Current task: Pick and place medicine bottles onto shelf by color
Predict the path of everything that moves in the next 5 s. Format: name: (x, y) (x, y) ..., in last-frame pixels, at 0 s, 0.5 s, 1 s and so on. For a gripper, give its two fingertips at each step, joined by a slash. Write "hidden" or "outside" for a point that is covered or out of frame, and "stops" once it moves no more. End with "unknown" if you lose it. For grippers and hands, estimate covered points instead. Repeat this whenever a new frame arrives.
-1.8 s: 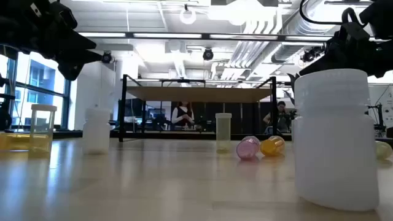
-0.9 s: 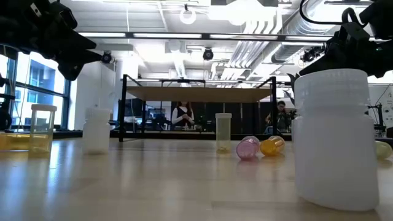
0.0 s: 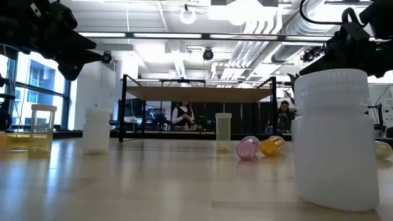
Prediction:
robot's right gripper: (298, 76)/(298, 89) (298, 76)/(298, 89) (298, 76)/(298, 89) (298, 77)/(298, 90) (295, 66)/(296, 82) (295, 24)/(291, 42) (287, 7)/(284, 24) (272, 35)/(270, 50) (255, 27)/(250, 44) (228, 37)/(224, 49) (223, 85)/(220, 91)

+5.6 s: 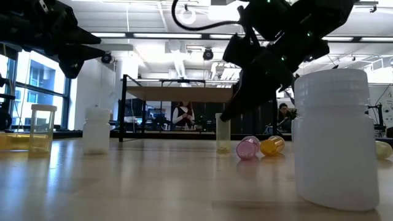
pale yellow pill bottle: (223, 133) (223, 133) (220, 130) (206, 109) (188, 74) (177, 49) (191, 58) (205, 67) (210, 80) (212, 84) (213, 84)
robot's left gripper: (105, 54)/(101, 44) (105, 54)/(101, 44) (105, 54)/(101, 44) (105, 54)/(101, 44) (105, 54)/(101, 44) (105, 54)/(102, 45) (108, 58)/(107, 50) stops
robot's right gripper: (221, 123)/(219, 124) (221, 124)/(219, 125) (220, 124)/(220, 125) (199, 95)/(200, 98) (173, 49)/(176, 55) (175, 35)/(179, 39) (203, 48)/(206, 49) (207, 61)/(210, 63) (208, 78)/(211, 79) (210, 81)/(213, 82) (210, 82)/(215, 83)

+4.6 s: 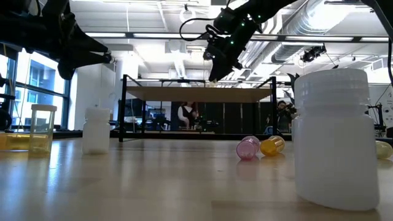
robot's left gripper: (108, 60)/(108, 52) (108, 60)/(108, 52) (106, 67)/(107, 56) (91, 48)/(95, 42) (97, 36)/(102, 33) (93, 61)/(98, 59) (87, 79)/(94, 74) (80, 97)/(89, 93) (86, 108)/(95, 105) (88, 114)/(98, 112) (91, 114)/(96, 112)
robot's right gripper: (211, 81)/(213, 82) (210, 81)/(215, 83) (208, 71)/(213, 73) (204, 54)/(209, 56) (203, 41)/(208, 44) (208, 45)/(213, 48) (211, 48)/(216, 51) stops

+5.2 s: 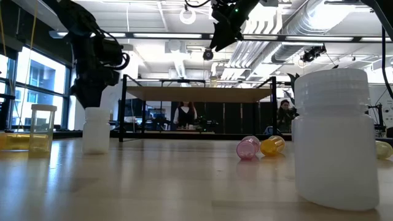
orange pill bottle: hidden hidden hidden hidden hidden (103, 90) (117, 73) (135, 70) (153, 67) (157, 79) (156, 83)
robot's left gripper: (92, 115)/(97, 112) (92, 121)/(95, 120) (94, 121)/(97, 120) (94, 121)/(95, 120) (93, 108)/(94, 107) (103, 83)/(105, 82) (116, 53)/(118, 53) (132, 48)/(135, 48) (151, 61)/(154, 60) (154, 74)/(158, 73) (153, 78)/(157, 78)
robot's right gripper: (211, 48)/(216, 51) (211, 48)/(216, 51) (211, 48)/(216, 51) (211, 48)/(216, 51) (211, 48)/(216, 51) (211, 48)/(216, 51) (211, 48)/(216, 51) (214, 50)/(219, 52) (217, 52)/(223, 52) stops

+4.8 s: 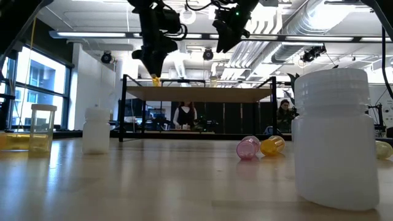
robot's left gripper: (153, 77)/(157, 77) (154, 78)/(158, 78) (155, 79)/(160, 78) (161, 63)/(167, 62) (154, 44)/(158, 40) (145, 42)/(149, 36) (126, 19)/(126, 5) (102, 13)/outside (97, 35)/(82, 11) (84, 29)/(63, 0) (81, 29)/(60, 0)
robot's right gripper: (218, 52)/(223, 53) (218, 52)/(223, 53) (218, 52)/(223, 53) (221, 48)/(227, 49) (231, 42)/(236, 46) (241, 41)/(247, 47) (243, 26)/(251, 35) (245, 13)/(253, 24) (251, 2)/(258, 15) outside outside/(292, 6)

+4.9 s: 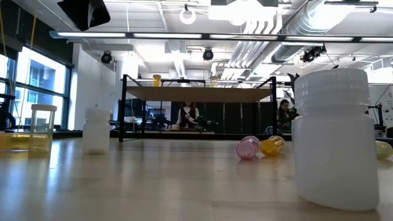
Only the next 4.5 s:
white plastic bottle: (335, 139) (335, 139) (335, 139) (335, 139) (335, 138) (335, 137) (262, 57) (227, 39) (234, 36) (242, 52)
robot's left gripper: (82, 29)/outside (82, 29)/outside (75, 34)/(56, 8) (75, 35)/(57, 8) (75, 35)/(57, 8) (75, 35)/(56, 8) (88, 30)/(73, 6) (112, 39)/(102, 25) (121, 45)/(114, 34) (132, 49)/(131, 40)
robot's right gripper: outside outside/(268, 3) outside/(276, 28) (371, 61)/(279, 84) (377, 114)/(281, 121) (347, 112)/(300, 117) (258, 40)/(245, 53) (218, 26)/(220, 32) (232, 29)/(236, 31) (241, 46)/(245, 47)

